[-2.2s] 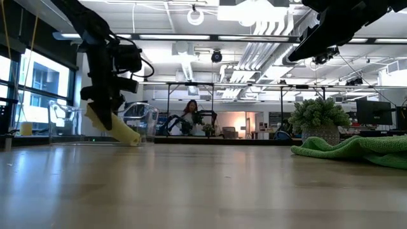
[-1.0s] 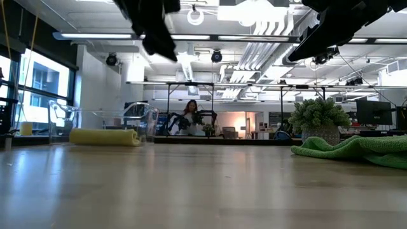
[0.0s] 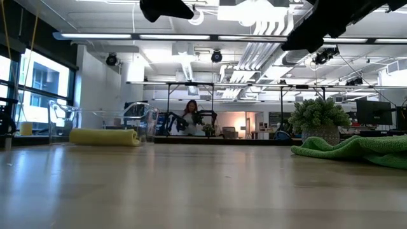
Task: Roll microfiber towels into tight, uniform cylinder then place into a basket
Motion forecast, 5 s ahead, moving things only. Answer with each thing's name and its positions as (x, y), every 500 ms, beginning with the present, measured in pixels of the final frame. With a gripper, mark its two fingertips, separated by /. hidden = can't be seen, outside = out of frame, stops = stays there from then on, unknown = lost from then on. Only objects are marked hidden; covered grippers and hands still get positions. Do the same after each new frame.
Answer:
green microfiber towel: (364, 150) (364, 150) (364, 150) (364, 150) (351, 142) (329, 129) (278, 110) (242, 95) (248, 112) (243, 111) (262, 103)
left gripper: (192, 19)/(193, 15) (192, 21)/(194, 17) (191, 21)/(193, 18) (189, 24)/(191, 20) (188, 25)/(190, 21) (189, 24)/(191, 20) outside outside outside (240, 3)/(242, 1) outside
right gripper: (284, 51)/(281, 47) (300, 97)/(296, 88) (317, 135)/(310, 131) (320, 144)/(314, 141) (304, 116)/(301, 114) (280, 69)/(276, 66) outside outside outside outside outside

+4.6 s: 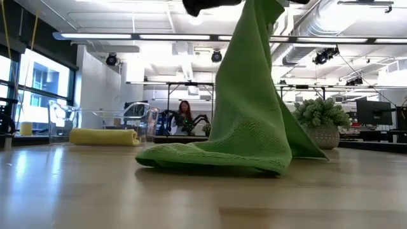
green microfiber towel: (242, 111) (269, 101) (244, 102) (218, 118) (220, 135) (212, 147) (212, 147) (212, 147) (214, 147) (232, 143) (254, 135)
left gripper: (240, 3)/(242, 1) outside (209, 32)/(214, 24) (205, 37)/(209, 30) (197, 44)/(200, 40) (187, 52)/(190, 47) (184, 54)/(188, 50) (184, 55)/(188, 51) (185, 55)/(188, 51) (189, 51)/(192, 47) (193, 46)/(197, 42)
right gripper: outside outside (257, 11)/(254, 9) (251, 30)/(247, 27) (244, 45)/(239, 43) (254, 46)/(246, 47) (293, 120)/(287, 113) (298, 150)/(289, 145) (298, 154)/(291, 152) (295, 128)/(289, 125) (291, 92)/(286, 89)

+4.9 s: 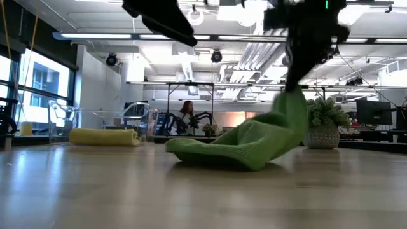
green microfiber towel: (253, 138) (259, 125) (265, 112) (264, 102) (243, 101) (237, 99) (237, 99) (239, 99) (236, 97) (220, 91) (205, 84)
left gripper: (193, 46)/(197, 42) outside outside outside outside (212, 39)/(201, 40) (192, 93)/(196, 79) (161, 119)/(171, 109) (146, 118)/(151, 115) (129, 73)/(133, 69) (114, 20)/(118, 16)

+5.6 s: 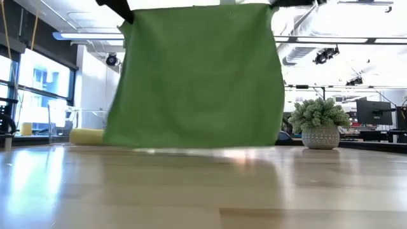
green microfiber towel: (198, 78) (203, 98) (202, 121) (205, 140) (208, 151) (209, 150) (207, 152) (206, 153) (208, 152) stops
left gripper: (130, 24)/(134, 20) (116, 53)/(120, 50) (57, 83)/(67, 78) (76, 96)/(84, 91) (111, 104)/(117, 101) (129, 114)/(134, 111) (133, 131)/(138, 128) (132, 140)/(136, 136) (134, 139)/(138, 136) (138, 137)/(142, 134) (139, 137)/(143, 134)
right gripper: (272, 8)/(270, 6) (301, 59)/(298, 55) (350, 80)/(342, 75) (353, 110)/(344, 104) (334, 129)/(326, 124) (310, 133)/(304, 129) (309, 141)/(304, 137) (309, 140)/(304, 136) (311, 141)/(306, 138) (314, 144)/(309, 141) (313, 140)/(308, 137)

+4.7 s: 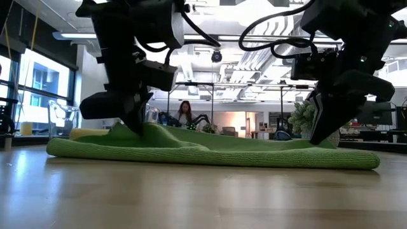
green microfiber towel: (211, 151) (211, 152) (211, 153) (202, 149) (193, 148) (193, 154) (193, 155) (183, 155) (182, 155) (183, 155) (214, 158)
left gripper: (140, 137)/(144, 134) (139, 137)/(143, 134) (136, 134)/(140, 131) (121, 115)/(125, 113) (114, 106)/(118, 104) (102, 103)/(106, 101) (82, 131)/(91, 127) (36, 152)/(52, 150) (48, 142)/(62, 140) (67, 148)/(74, 146) (78, 149)/(88, 148)
right gripper: (315, 145)/(310, 142) (312, 136)/(306, 134) (309, 134)/(304, 132) (306, 145)/(301, 142) (300, 155)/(293, 153) (298, 155)/(291, 153) (298, 155)/(291, 153) (295, 155)/(288, 153) (296, 149)/(286, 145) (292, 152)/(282, 148) (319, 156)/(307, 151)

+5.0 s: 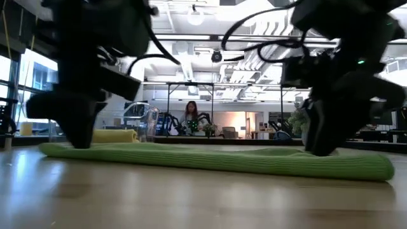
green microfiber towel: (214, 158) (245, 161) (246, 164) (242, 165) (228, 164) (220, 164) (220, 164) (221, 158) (222, 142) (223, 125) (222, 121)
left gripper: (78, 149)/(88, 148) (137, 146)/(141, 144) (144, 144)/(151, 141) (139, 148)/(149, 144) (131, 140)/(140, 136) (148, 104)/(155, 99) (159, 130)/(181, 111) (158, 178)/(197, 147) (178, 132)/(203, 112) (198, 86)/(210, 77) (208, 71)/(215, 66)
right gripper: (319, 156)/(307, 151) (316, 141)/(304, 129) (327, 137)/(309, 131) (327, 143)/(307, 139) (309, 148)/(291, 144) (287, 130)/(272, 130) (276, 124)/(264, 125) (277, 120)/(267, 120) (276, 103)/(268, 102) (275, 86)/(269, 83) (263, 88)/(262, 78)

